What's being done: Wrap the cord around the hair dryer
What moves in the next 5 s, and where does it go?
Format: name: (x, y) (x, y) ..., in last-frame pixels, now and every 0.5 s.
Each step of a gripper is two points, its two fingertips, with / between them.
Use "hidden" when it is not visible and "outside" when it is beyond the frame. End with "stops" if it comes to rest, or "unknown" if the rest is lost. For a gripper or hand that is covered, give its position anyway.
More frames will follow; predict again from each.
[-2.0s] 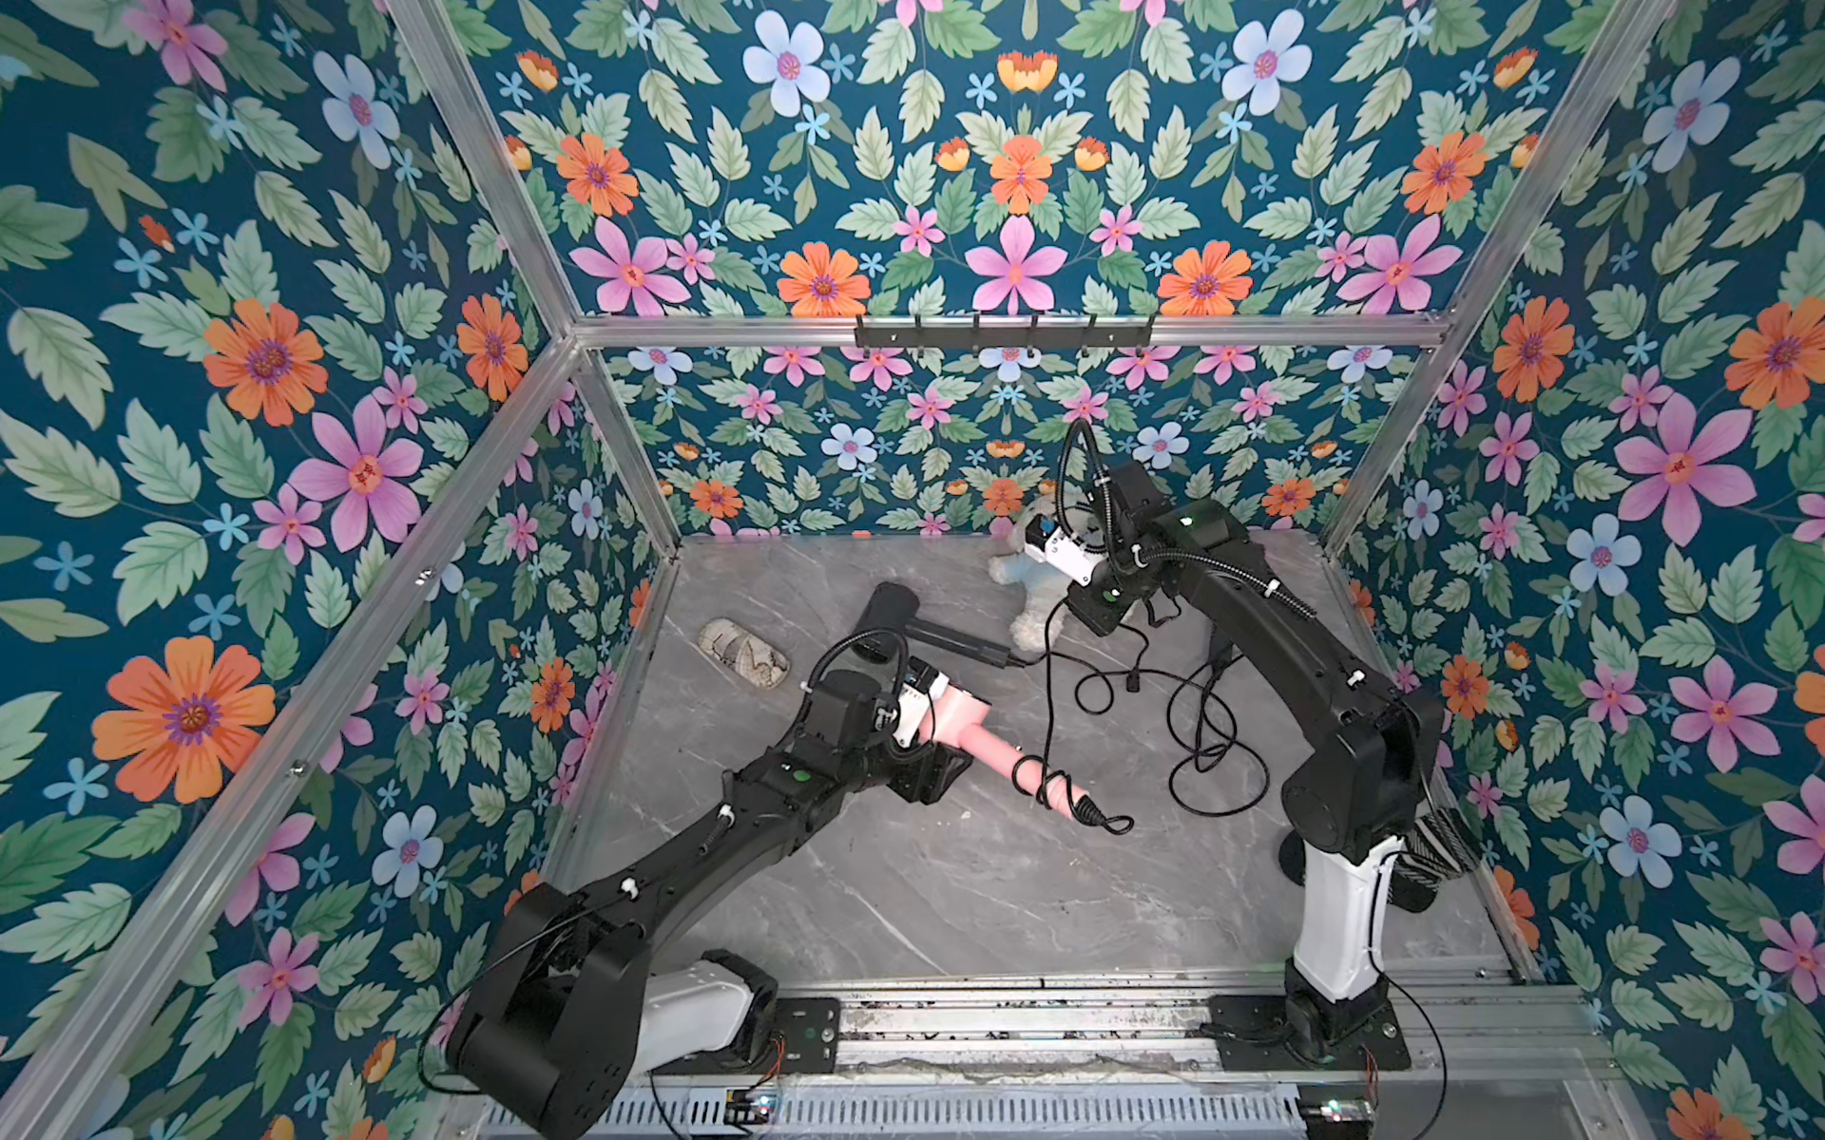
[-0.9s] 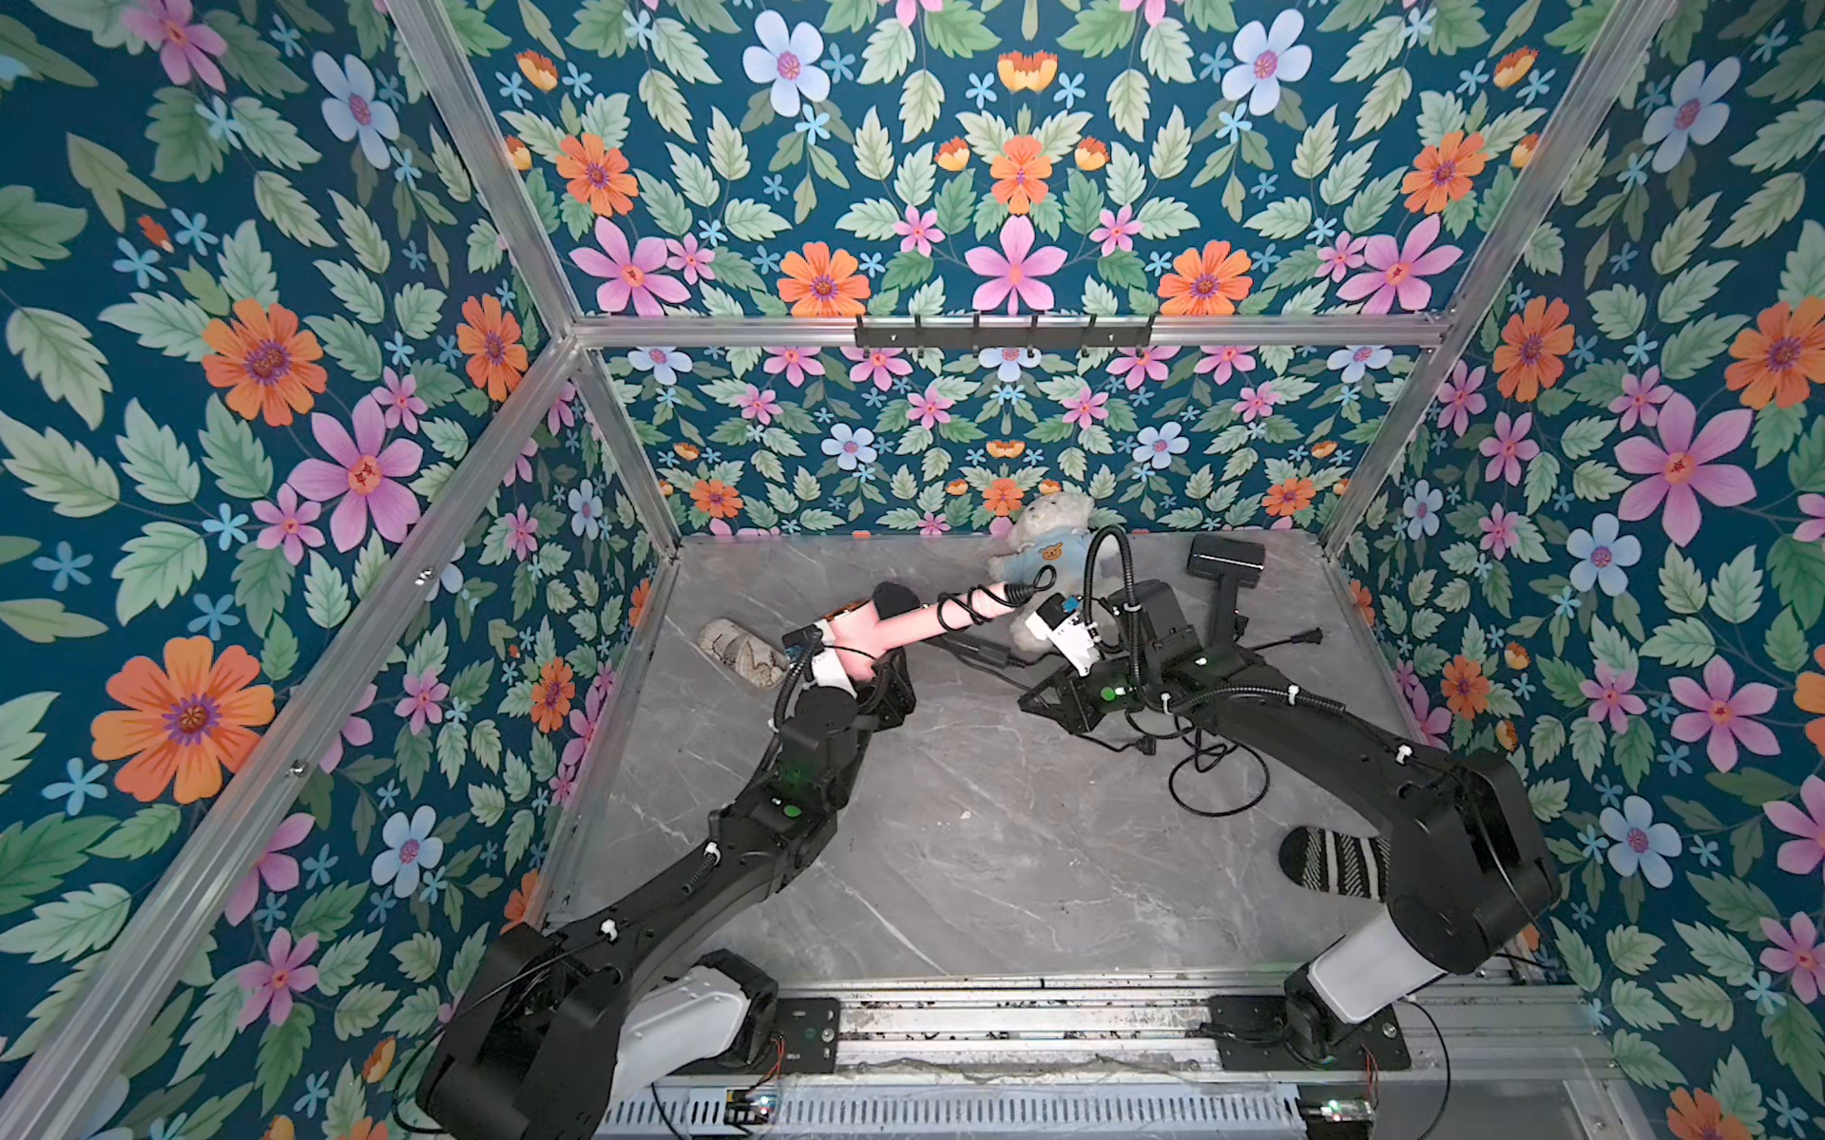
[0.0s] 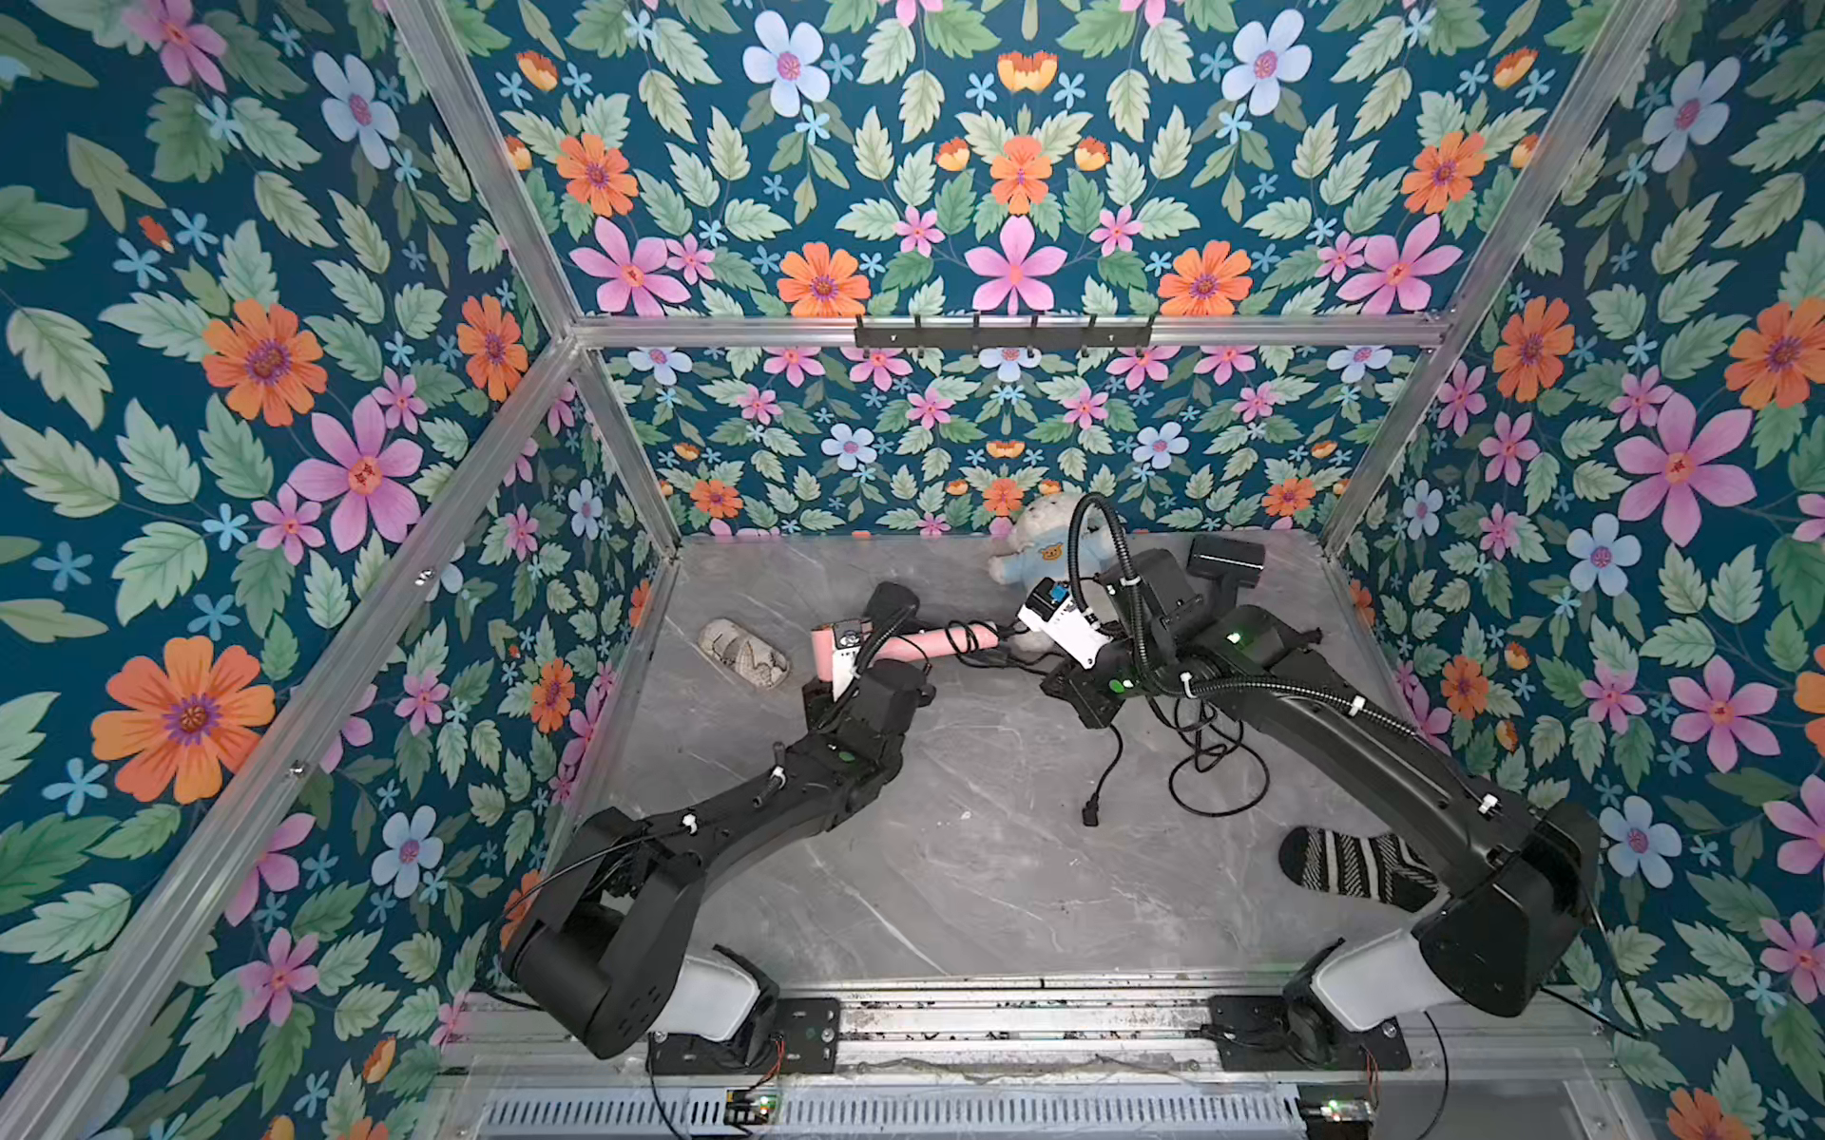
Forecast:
pink hair dryer with black cord: (890, 650) (962, 694) (1010, 718) (985, 681) (943, 632) (938, 628) (930, 632) (906, 645) (881, 658) (894, 658) (907, 658)
robot's left gripper: (814, 681)/(867, 672) (860, 690)/(909, 702) (933, 708)/(977, 735) (904, 675)/(953, 687) (867, 653)/(921, 651) (863, 657)/(917, 651) (838, 678)/(890, 662) (834, 696)/(883, 676) (825, 700)/(874, 682) (863, 701)/(915, 703) (836, 704)/(886, 693)
robot's right gripper: (1045, 688)/(1046, 686) (1053, 638)/(1054, 636) (1065, 650)/(1067, 649) (1047, 666)/(1048, 665) (1034, 678)/(1038, 675) (1037, 707)/(1047, 703) (1033, 735)/(1034, 735) (1010, 788)/(1011, 787) (1002, 713)/(1003, 710) (1022, 636)/(1024, 633) (1040, 706)/(1041, 704)

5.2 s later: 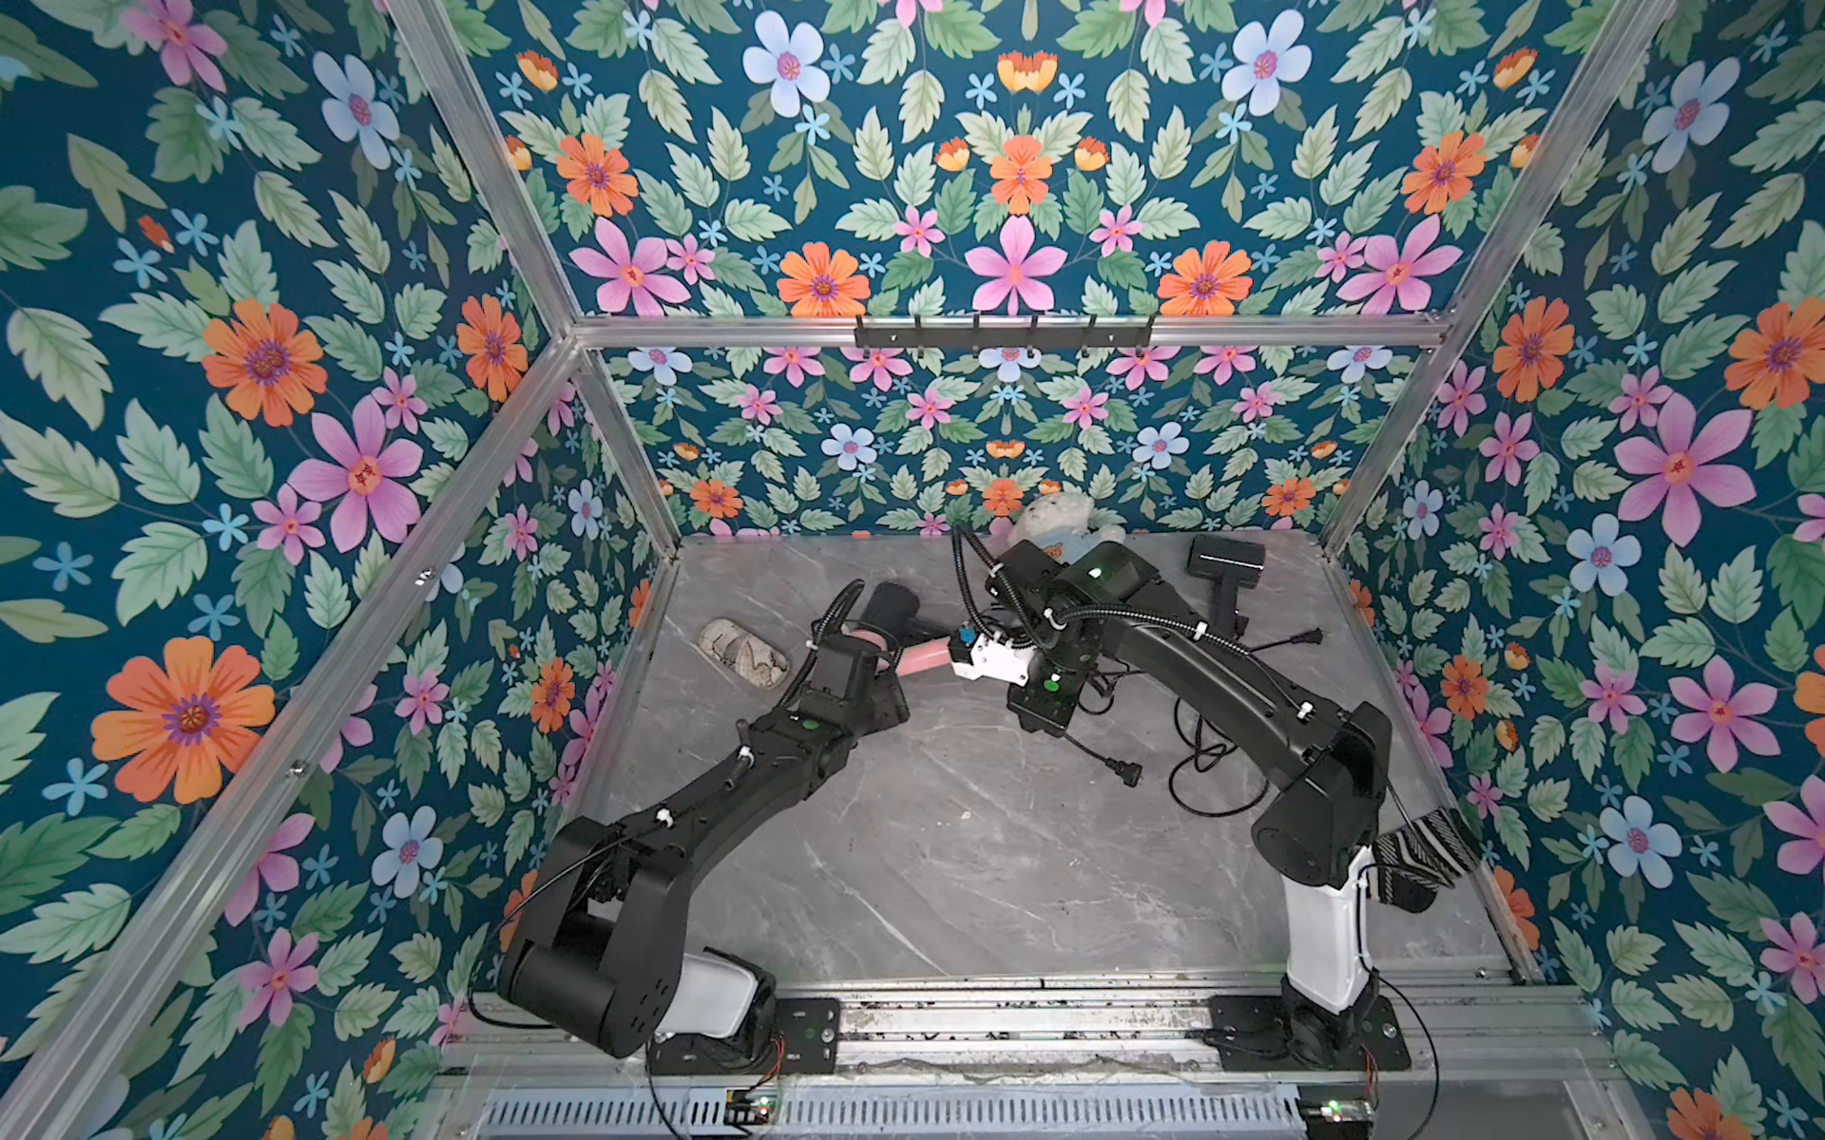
pink hair dryer with black cord: (912, 658) (940, 675) (967, 692) (982, 684) (957, 673) (932, 661) (927, 655) (943, 667) (973, 697) (1007, 732) (1027, 733)
robot's left gripper: (846, 701)/(893, 686) (855, 710)/(902, 697) (911, 740)/(953, 740) (940, 718)/(972, 708) (893, 700)/(931, 686) (859, 719)/(899, 699) (862, 707)/(900, 686) (872, 714)/(912, 698) (891, 725)/(929, 715) (913, 740)/(956, 743) (963, 748)/(999, 760)
robot's right gripper: (1027, 729)/(1029, 726) (1036, 690)/(1037, 688) (1131, 636)/(1132, 634) (1115, 691)/(1117, 690) (1117, 685)/(1119, 684) (1126, 680)/(1128, 679) (1127, 681)/(1130, 679) (1057, 678)/(1059, 674) (1130, 602)/(1132, 600) (1114, 573)/(1117, 570) (1125, 589)/(1127, 587)

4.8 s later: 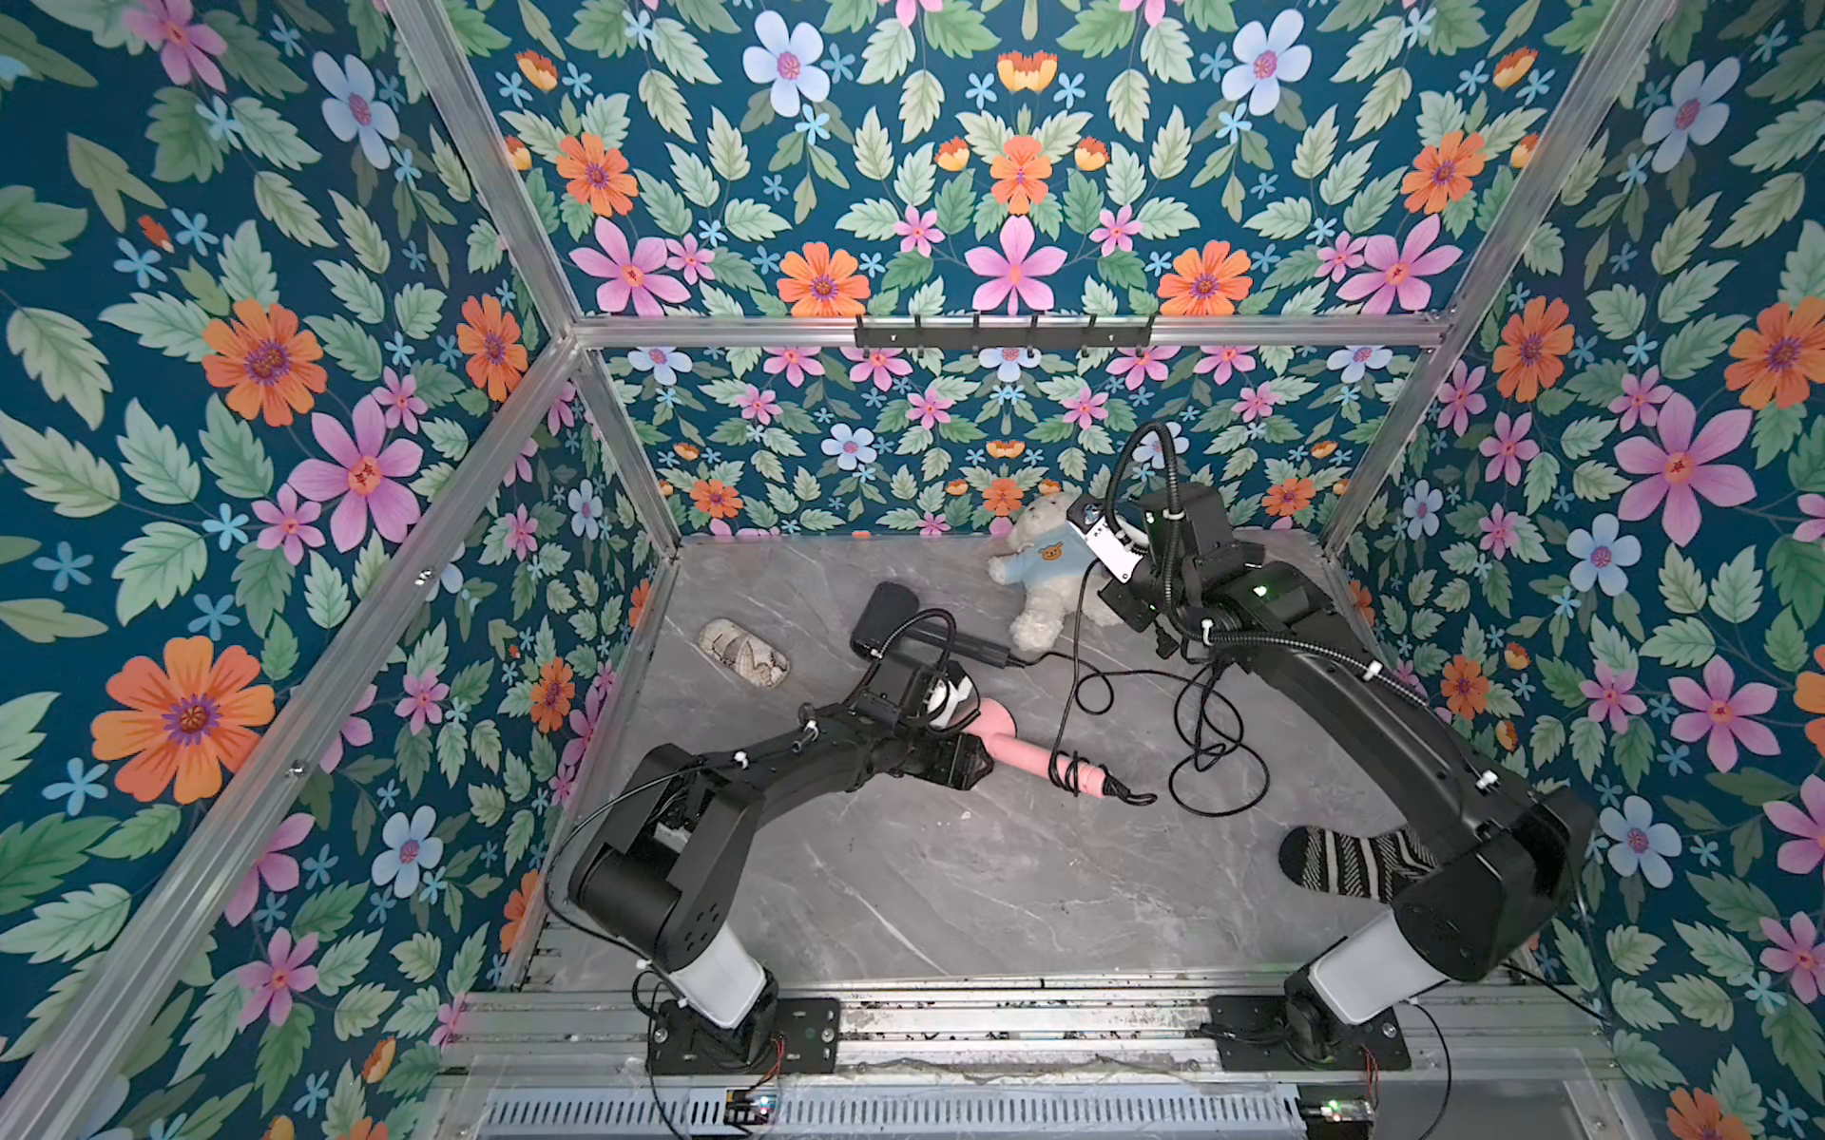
pink hair dryer with black cord: (1027, 752) (978, 647) (924, 590) (925, 614) (926, 638) (954, 681) (1014, 741) (1029, 741) (975, 670) (975, 647) (982, 636)
robot's left gripper: (951, 756)/(991, 767) (932, 670)/(962, 670) (875, 646)/(905, 623) (823, 678)/(866, 653) (844, 659)/(892, 642) (876, 688)/(925, 695) (937, 726)/(979, 751) (956, 727)/(994, 749) (896, 692)/(943, 690) (892, 683)/(942, 671) (882, 678)/(935, 658)
robot's right gripper: (1114, 565)/(1116, 562) (1119, 630)/(1121, 628) (1073, 684)/(1075, 682) (1035, 707)/(1037, 705) (992, 706)/(994, 703) (1021, 669)/(1023, 666) (1062, 664)/(1063, 661) (1057, 686)/(1058, 684) (1047, 686)/(1048, 686) (1019, 689)/(1020, 689) (1007, 684)/(1009, 684)

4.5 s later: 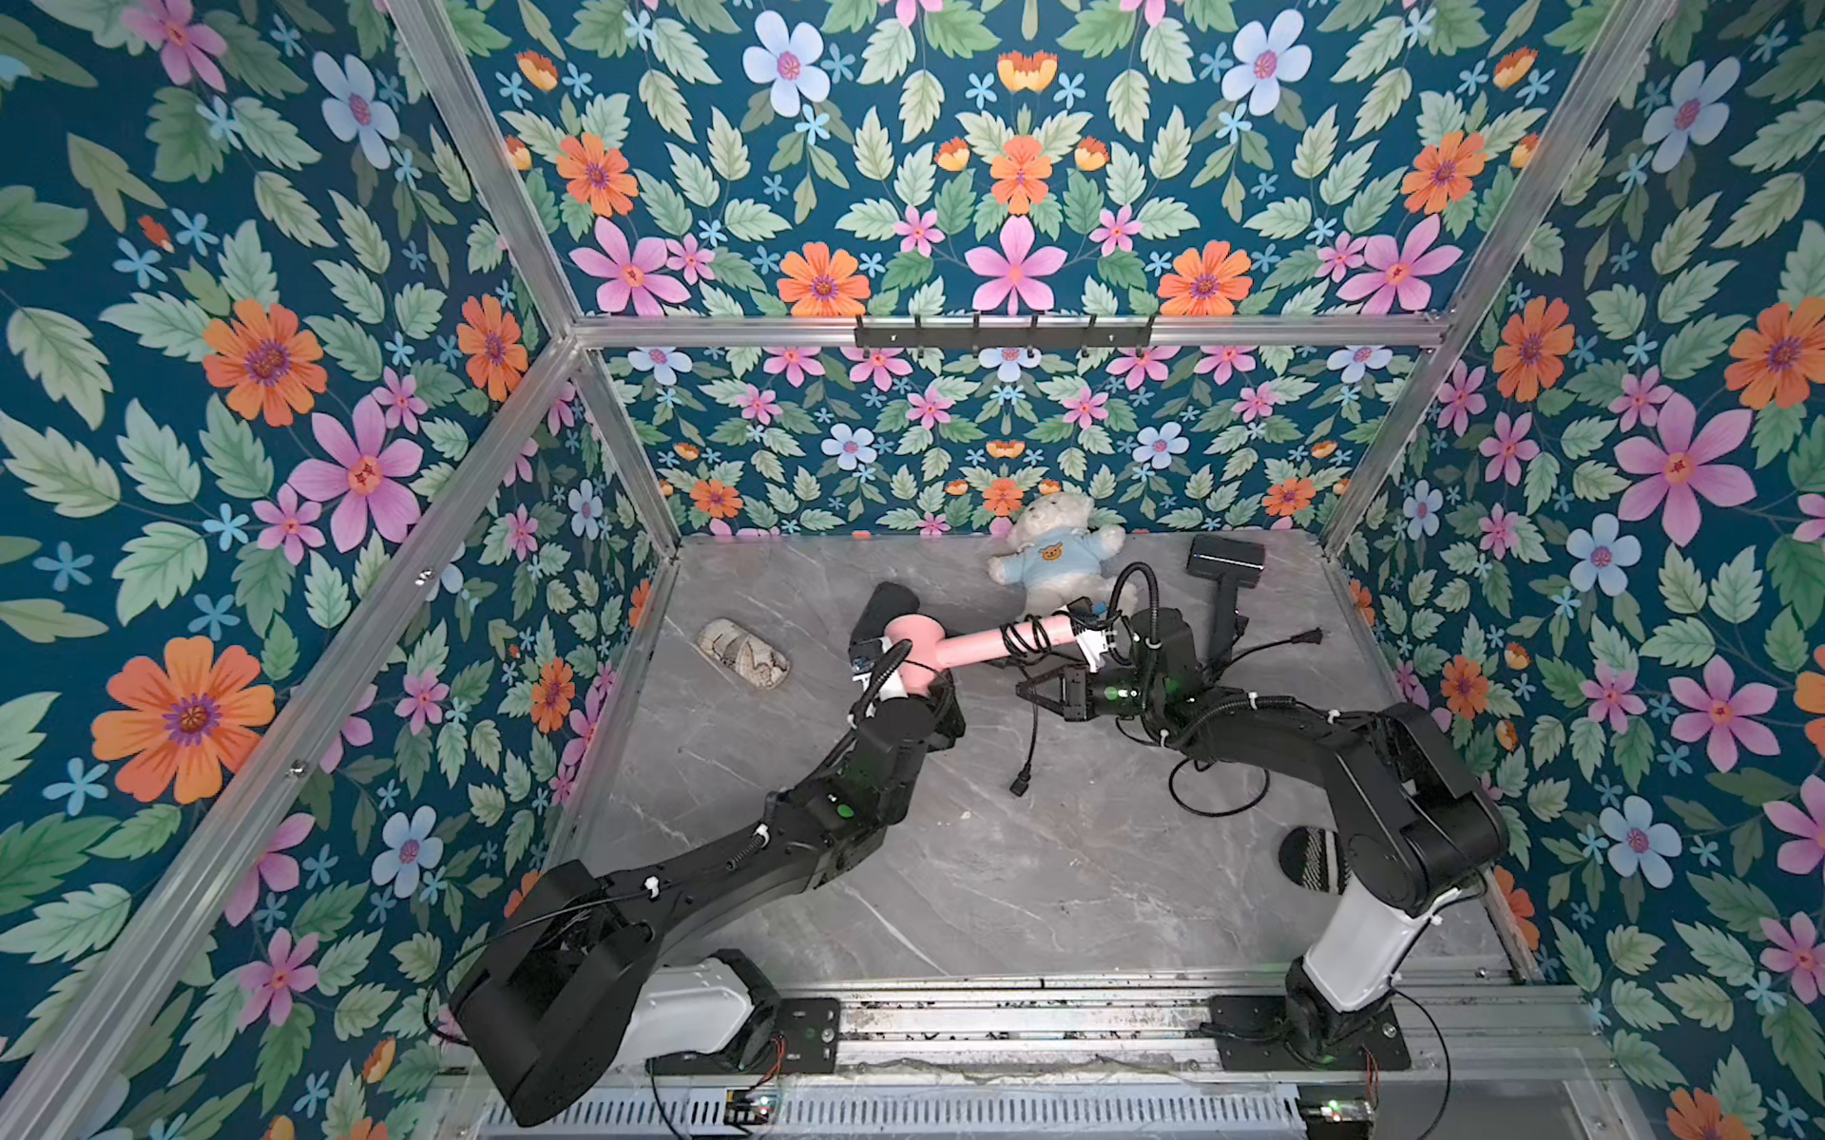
pink hair dryer with black cord: (975, 647) (982, 636) (988, 625) (998, 618) (1012, 618) (1029, 629) (1037, 633) (1022, 646) (998, 655) (1018, 684) (1044, 735)
robot's left gripper: (892, 683)/(942, 671) (882, 678)/(935, 658) (885, 672)/(941, 657) (911, 654)/(969, 646) (918, 655)/(975, 649) (929, 662)/(984, 661) (938, 663)/(993, 662) (935, 672)/(989, 671) (913, 694)/(963, 686) (922, 693)/(973, 692) (954, 724)/(1001, 743)
robot's right gripper: (1019, 689)/(1020, 689) (1007, 684)/(1009, 684) (998, 700)/(1025, 690) (1078, 705)/(1103, 692) (1152, 696)/(1181, 687) (1132, 672)/(1155, 655) (1128, 657)/(1143, 647) (1138, 645)/(1144, 642) (1103, 666)/(1111, 658) (1060, 672)/(1067, 663) (1097, 633)/(1103, 625)

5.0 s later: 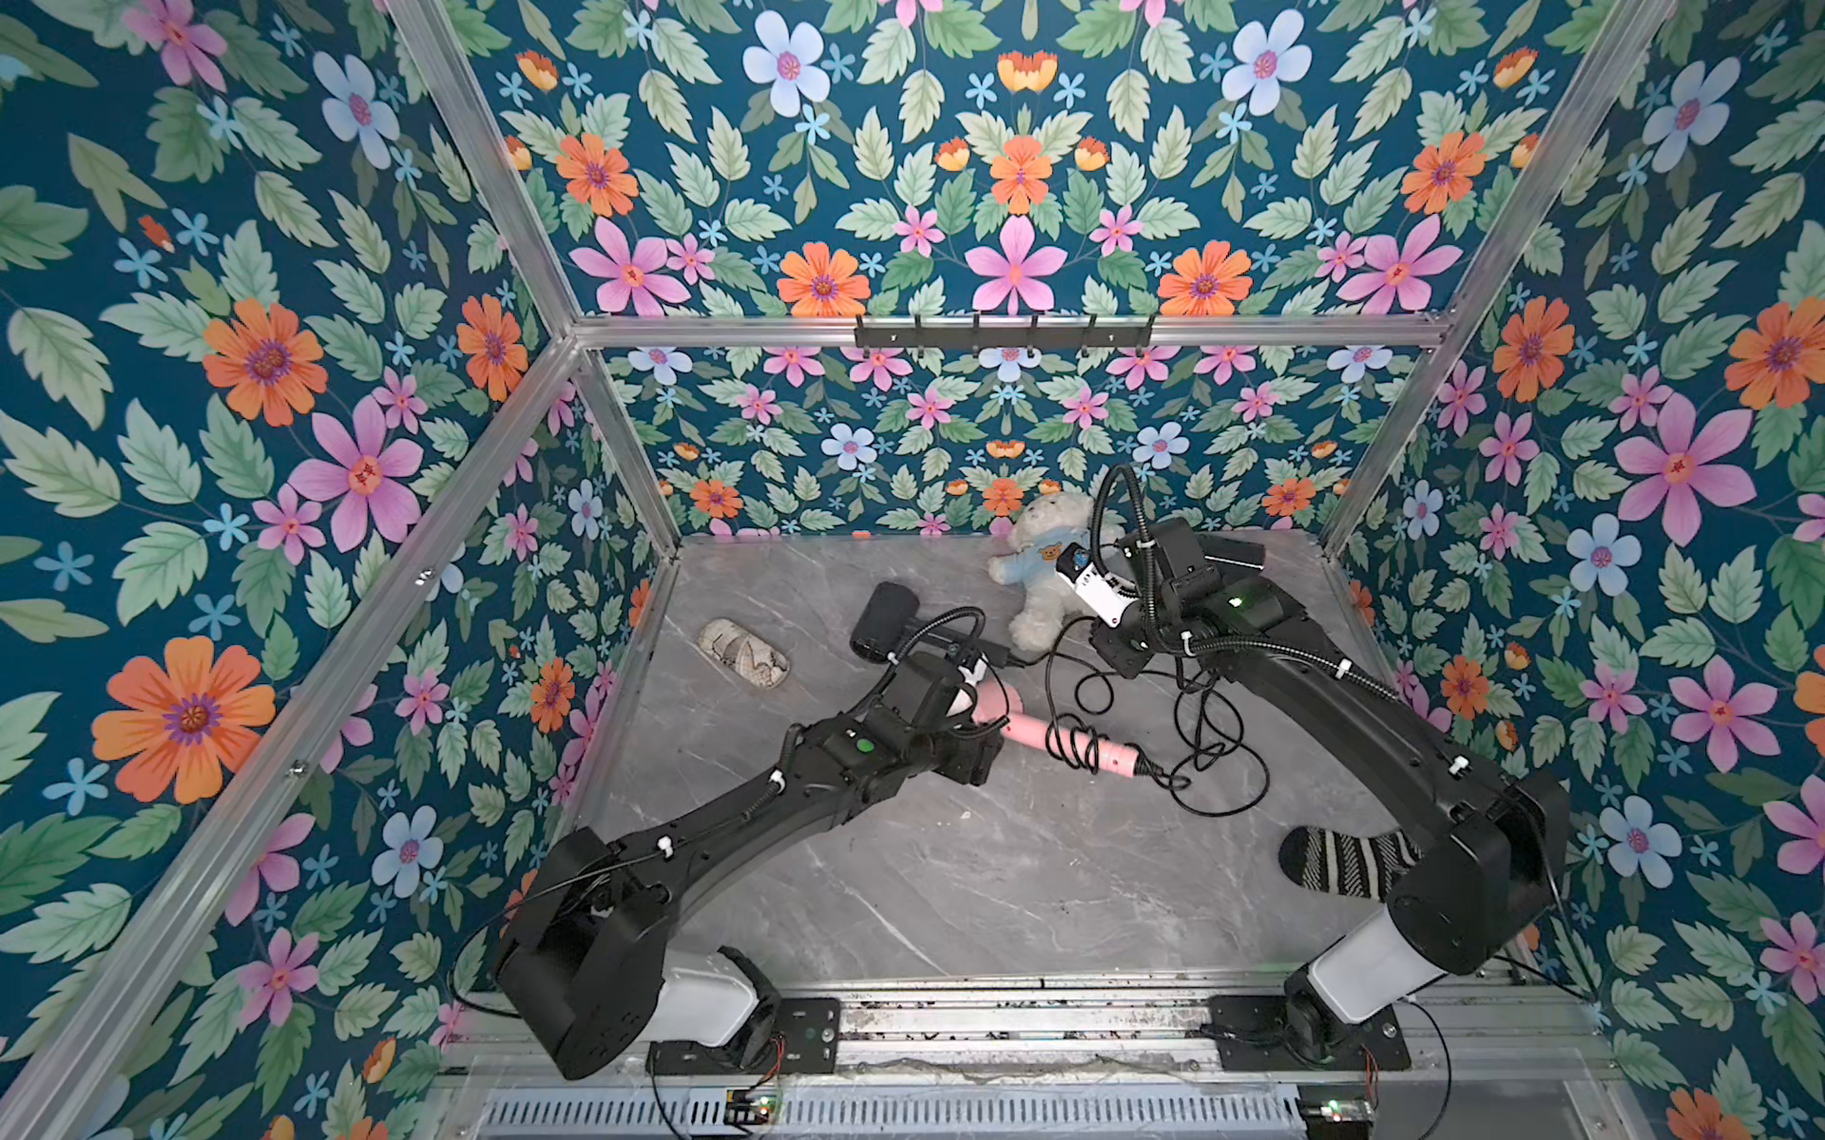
pink hair dryer with black cord: (1044, 735) (1028, 706) (1013, 676) (1003, 646) (984, 646) (977, 667) (1008, 719) (1019, 743) (984, 711) (984, 675) (978, 647)
robot's left gripper: (954, 724)/(1001, 743) (995, 739)/(1030, 765) (952, 691)/(996, 699) (931, 684)/(975, 676) (911, 677)/(962, 664) (898, 692)/(950, 689) (924, 713)/(974, 728) (929, 742)/(973, 761) (931, 720)/(968, 728) (925, 698)/(968, 694) (929, 706)/(965, 685)
robot's right gripper: (1097, 633)/(1103, 625) (1097, 670)/(1102, 664) (1099, 700)/(1105, 696) (1082, 730)/(1089, 727) (1027, 751)/(1034, 746) (1029, 722)/(1037, 716) (1036, 685)/(1043, 679) (1076, 697)/(1080, 692) (1057, 696)/(1059, 690) (1034, 699)/(1038, 692) (1027, 677)/(1035, 671)

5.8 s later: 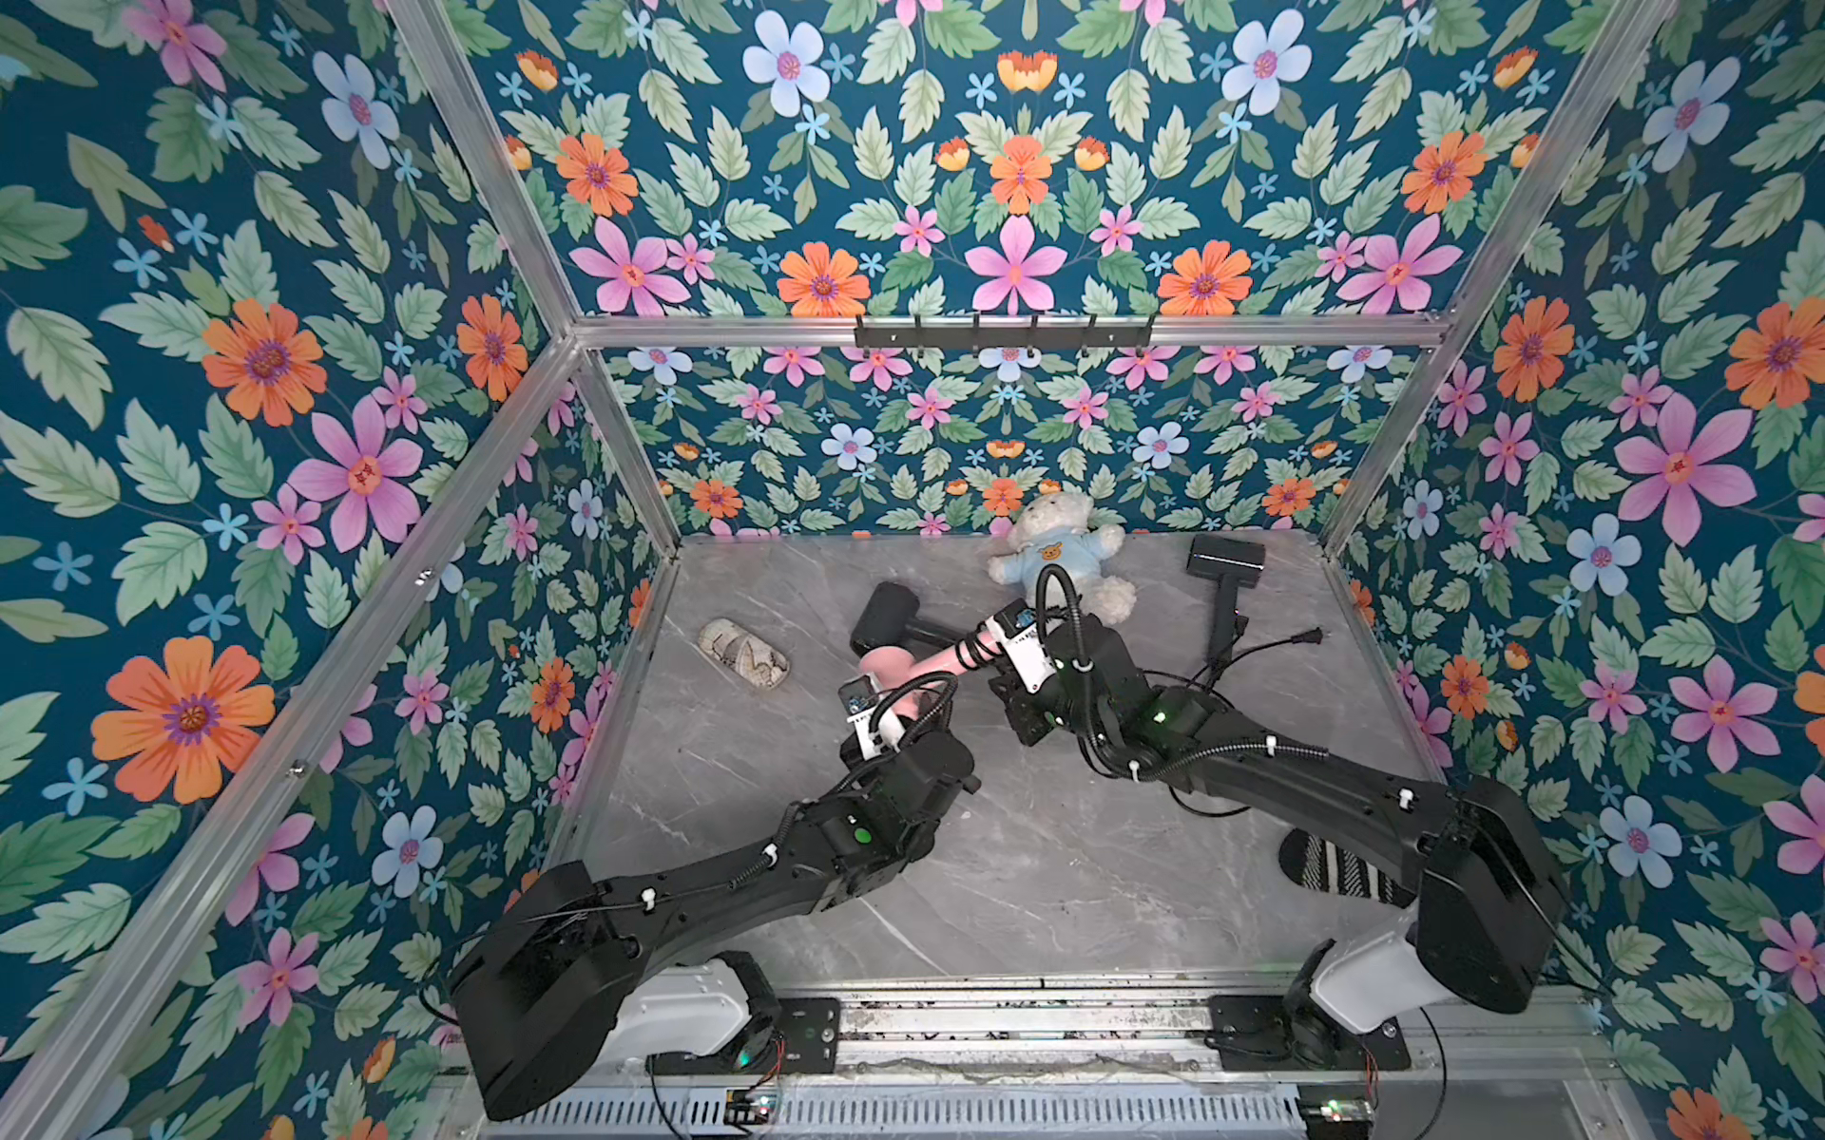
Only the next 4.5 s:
pink hair dryer with black cord: (932, 667) (926, 720) (925, 745) (928, 744) (930, 734) stops
robot's left gripper: (872, 720)/(923, 699) (860, 754)/(914, 746) (859, 784)/(911, 780) (868, 786)/(922, 788) (887, 761)/(958, 771) (858, 753)/(931, 761) (827, 722)/(902, 715) (813, 654)/(885, 651) (833, 611)/(895, 621) (849, 610)/(906, 625)
robot's right gripper: (992, 684)/(1000, 678) (984, 747)/(992, 745) (980, 777)/(988, 777) (986, 780)/(994, 780) (980, 774)/(990, 773) (981, 773)/(994, 773) (969, 764)/(1001, 762) (1024, 688)/(1052, 684) (1047, 722)/(1084, 713) (1050, 733)/(1087, 726)

